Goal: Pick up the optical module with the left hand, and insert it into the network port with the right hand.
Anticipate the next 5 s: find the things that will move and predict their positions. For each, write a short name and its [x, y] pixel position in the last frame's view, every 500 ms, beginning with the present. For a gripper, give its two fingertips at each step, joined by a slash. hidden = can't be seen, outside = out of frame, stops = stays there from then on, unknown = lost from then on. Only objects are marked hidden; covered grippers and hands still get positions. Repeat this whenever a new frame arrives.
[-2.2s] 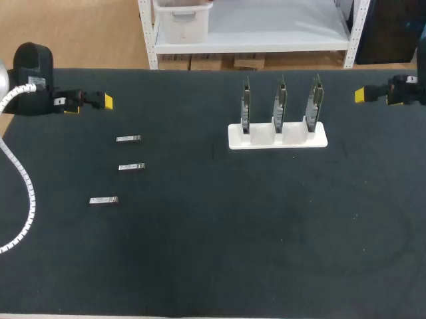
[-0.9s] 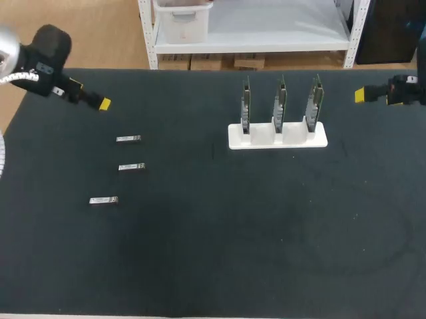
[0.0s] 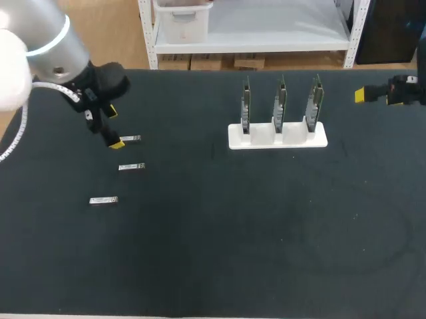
silver optical module: [128, 138] [128, 138] [128, 138] [128, 138] [128, 138] [128, 138] [129, 137] [130, 121] [132, 81] [140, 49] [164, 41]
robot's left gripper: [112, 117]/[118, 145] [118, 126]/[120, 154] [121, 126]/[122, 153] [118, 128]/[118, 155] [118, 132]/[118, 159] [119, 137]/[119, 154] [118, 143]/[118, 146] [119, 128]/[120, 132] [124, 85]/[126, 88] [135, 59]/[138, 61] [162, 51]/[164, 54]

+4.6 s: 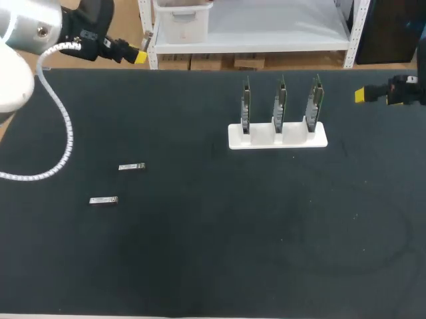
silver optical module: [144, 45] [169, 40] [192, 44] [215, 49] [238, 54] [248, 60] [252, 65] [251, 67] stops
robot's left gripper: [140, 55]/[143, 58] [166, 51]/[168, 54] [188, 56]/[189, 59] [217, 62]/[218, 65] [238, 68]/[238, 70] [248, 71]/[249, 74] [253, 75]/[253, 78] [250, 76]/[251, 78] [248, 79]/[249, 81] stops
robot's right gripper: [359, 100]/[388, 102] [359, 100]/[388, 102] [359, 100]/[388, 102] [359, 100]/[388, 102] [359, 100]/[388, 102] [359, 100]/[388, 102] [359, 100]/[388, 102] [359, 100]/[388, 102] [359, 100]/[388, 102] [359, 100]/[388, 102] [353, 96]/[382, 92]

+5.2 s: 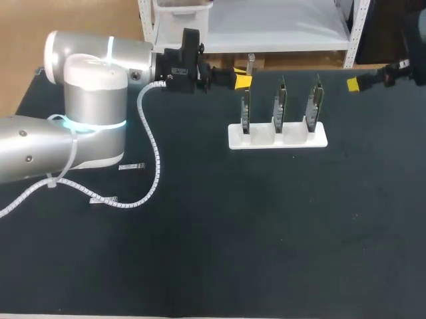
robot's left gripper: [249, 79]/[250, 81] [249, 79]/[250, 81] [249, 79]/[250, 81] [249, 79]/[250, 81] [249, 79]/[250, 81] [249, 79]/[250, 81] [249, 79]/[250, 81] [249, 79]/[250, 81] [249, 79]/[250, 82] [247, 76]/[251, 84] [236, 68]/[242, 89]
robot's right gripper: [351, 88]/[379, 78] [333, 71]/[352, 52] [312, 71]/[322, 47] [291, 72]/[293, 49] [273, 76]/[271, 55] [262, 75]/[258, 55] [252, 74]/[249, 54] [250, 71]/[247, 55] [249, 63]/[248, 60] [249, 63]/[249, 60] [253, 65]/[253, 62]

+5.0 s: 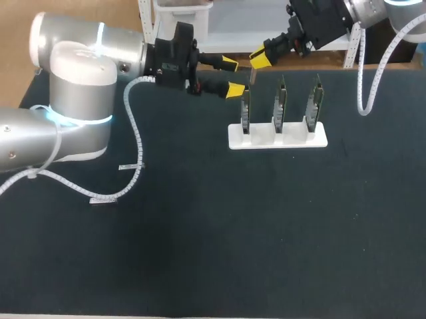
silver optical module: [254, 70] [255, 70] [258, 70] [259, 70] [258, 70] [257, 70] [254, 71] [250, 72] [248, 72] stops
robot's left gripper: [236, 68]/[242, 89] [231, 78]/[236, 103] [229, 82]/[233, 108] [229, 89]/[232, 114] [230, 93]/[232, 120] stops
robot's right gripper: [253, 65]/[253, 62] [254, 64]/[254, 60] [258, 64]/[258, 61] [258, 64]/[258, 61] [258, 65]/[258, 61] [256, 65]/[256, 62] [253, 66]/[253, 62] [250, 67]/[249, 64] [246, 68]/[246, 65] stops

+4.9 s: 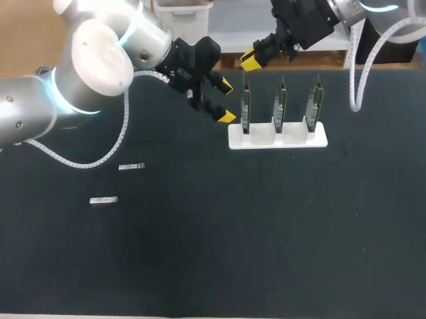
silver optical module: [244, 72] [246, 76] [246, 77] [245, 76] [247, 74] [246, 75] [246, 75] [246, 77] [246, 79] [246, 94] [246, 94]

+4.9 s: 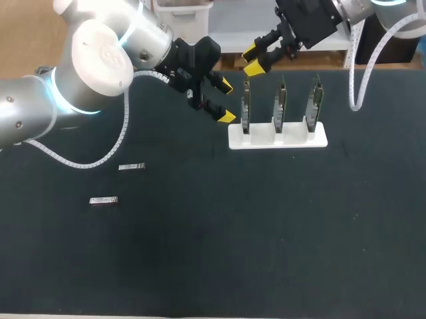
robot's right gripper: [247, 73]/[245, 60] [246, 74]/[246, 73] [245, 78]/[245, 78] [245, 80]/[245, 80] [245, 82]/[245, 82] [243, 73]/[243, 73] [273, 60]/[273, 60] [296, 70]/[296, 70] [302, 74]/[302, 74] [301, 76]/[300, 74] [303, 84]/[299, 67]

